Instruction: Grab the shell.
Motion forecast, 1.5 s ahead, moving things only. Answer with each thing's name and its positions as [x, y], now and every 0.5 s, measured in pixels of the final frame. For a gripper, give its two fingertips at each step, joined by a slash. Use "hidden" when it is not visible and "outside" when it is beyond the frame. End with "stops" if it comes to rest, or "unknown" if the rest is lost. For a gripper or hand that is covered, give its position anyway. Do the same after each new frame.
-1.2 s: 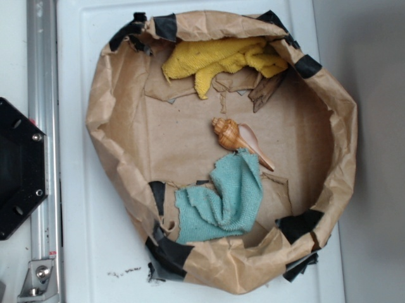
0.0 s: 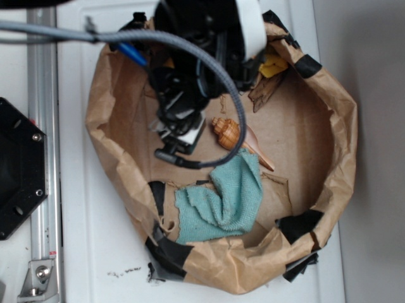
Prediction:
orange spiral seashell: [238, 139] [238, 139] [240, 138] [233, 132]
black robot gripper: [185, 77]/[233, 98] [194, 104]/[236, 125] [216, 124]/[246, 139] [218, 125]/[243, 138]

